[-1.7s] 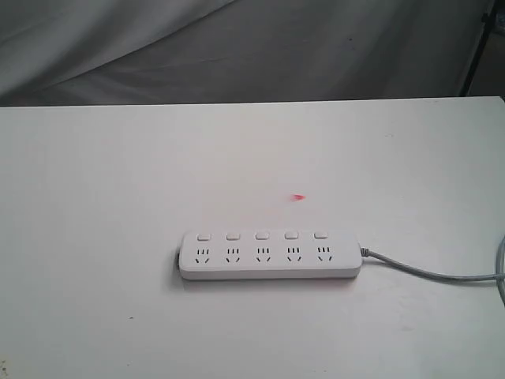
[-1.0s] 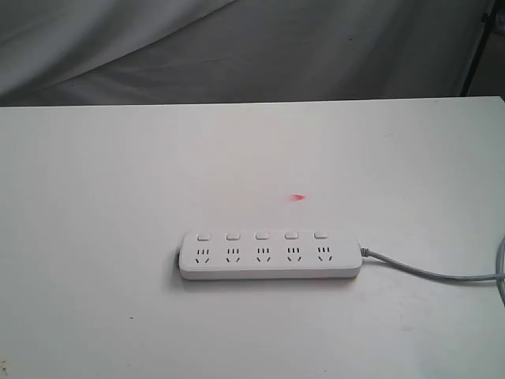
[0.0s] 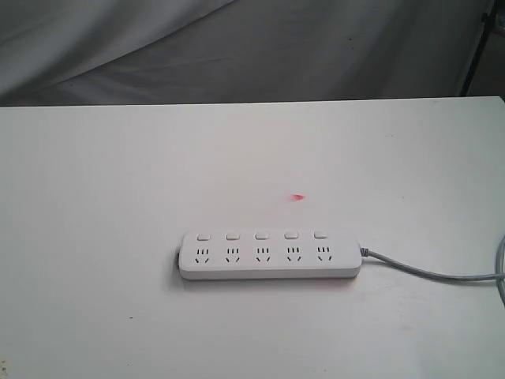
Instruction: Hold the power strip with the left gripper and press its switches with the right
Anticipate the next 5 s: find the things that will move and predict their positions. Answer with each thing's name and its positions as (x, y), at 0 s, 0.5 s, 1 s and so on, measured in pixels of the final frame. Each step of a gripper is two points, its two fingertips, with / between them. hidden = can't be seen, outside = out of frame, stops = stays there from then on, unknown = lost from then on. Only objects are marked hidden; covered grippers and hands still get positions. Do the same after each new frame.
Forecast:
left gripper: outside outside outside outside (12, 133)/(12, 142) (22, 130)/(22, 140) (73, 165)/(73, 173) (116, 185)/(120, 233) (160, 199)/(159, 256) (190, 211)/(186, 266) (196, 217)/(192, 270)

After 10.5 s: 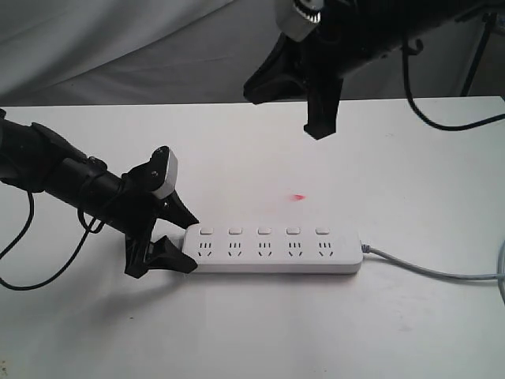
right gripper: (245, 90)/(247, 98) (234, 142)/(236, 148) (216, 161)/(219, 167) (211, 188)/(214, 194) (205, 211)/(208, 217) (199, 216)/(202, 222) (197, 219)/(200, 224) (197, 220)/(200, 226) (200, 223)/(203, 228) (197, 225)/(200, 229) (193, 226)/(196, 231)

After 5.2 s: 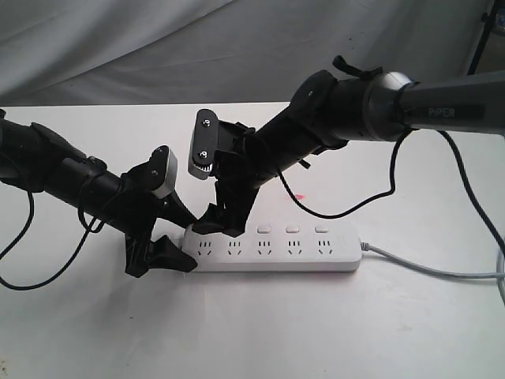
right gripper: (192, 227)/(195, 231) (192, 228)/(196, 233) (215, 221)/(218, 227) (223, 223)/(226, 228) (223, 223)/(226, 228) (224, 223)/(227, 228) (229, 223)/(232, 227) (229, 223)/(232, 228) (228, 223)/(232, 228) (225, 224)/(229, 229) (221, 225)/(224, 230)

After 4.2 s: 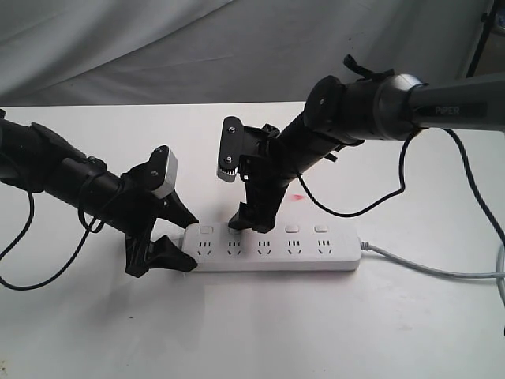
right gripper: (228, 223)/(231, 228) (224, 224)/(227, 229) (225, 221)/(228, 226) (239, 213)/(242, 218) (251, 215)/(254, 220) (253, 221)/(256, 226) (255, 221)/(258, 226) (260, 219)/(263, 224) (270, 212)/(273, 217) (281, 205)/(284, 210) (284, 208)/(287, 214)

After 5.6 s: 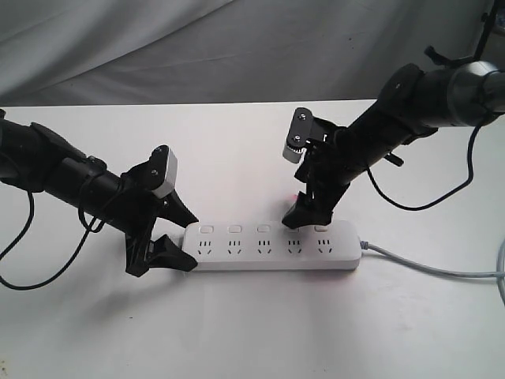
right gripper: (282, 220)/(285, 226) (284, 221)/(287, 226) (283, 219)/(286, 224) (293, 211)/(296, 216) (308, 209)/(312, 214) (313, 216)/(316, 221) (310, 223)/(314, 227) (308, 221)/(311, 226) (308, 219)/(311, 224) (306, 203)/(309, 208) (294, 142)/(297, 148)

